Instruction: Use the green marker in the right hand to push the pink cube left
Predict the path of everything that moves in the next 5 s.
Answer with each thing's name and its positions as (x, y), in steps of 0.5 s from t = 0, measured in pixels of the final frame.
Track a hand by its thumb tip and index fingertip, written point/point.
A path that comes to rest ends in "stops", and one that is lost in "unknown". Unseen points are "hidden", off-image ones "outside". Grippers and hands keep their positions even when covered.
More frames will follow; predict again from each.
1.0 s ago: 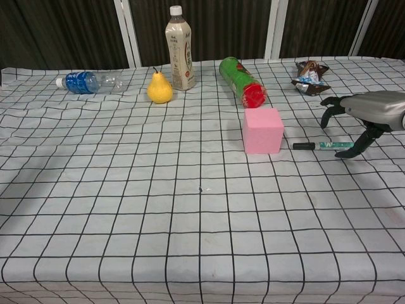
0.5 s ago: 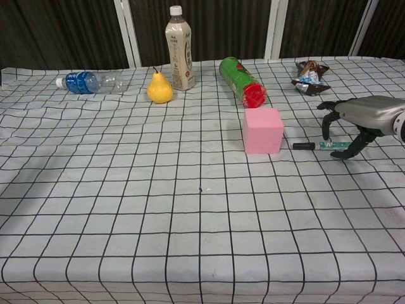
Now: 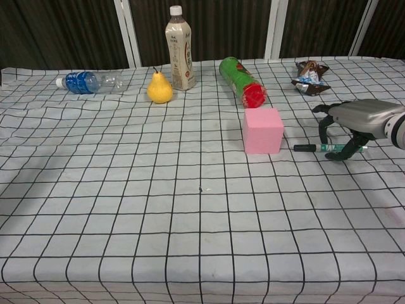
pink cube: (263, 130) (263, 130) (263, 130) (263, 130) (263, 130) (263, 130) (263, 130) (248, 131) (211, 134) (169, 136) (144, 137)
green marker with black cap: (330, 148) (333, 151) (333, 153) (330, 153) (324, 154) (320, 146) (320, 131) (305, 129) (267, 132) (225, 135) (203, 134)
right robot hand: (326, 156)/(325, 143) (326, 156)/(331, 146) (323, 156)/(332, 147) (320, 156)/(328, 146) (314, 158)/(321, 148) (310, 150)/(318, 140) (311, 137)/(318, 126) (297, 135)/(302, 124) (258, 138)/(264, 127) (215, 141)/(218, 129) (193, 141)/(195, 129)

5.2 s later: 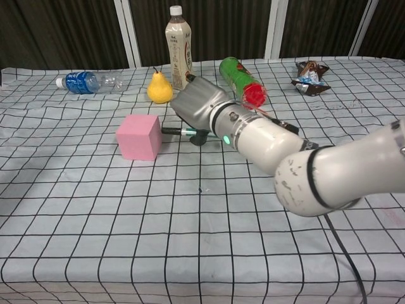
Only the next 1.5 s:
green marker with black cap: (200, 133) (324, 125) (358, 143) (355, 151)
right robot hand: (190, 139)/(193, 128) (315, 132)/(321, 120) (348, 150)/(352, 138) (371, 148)/(361, 120)

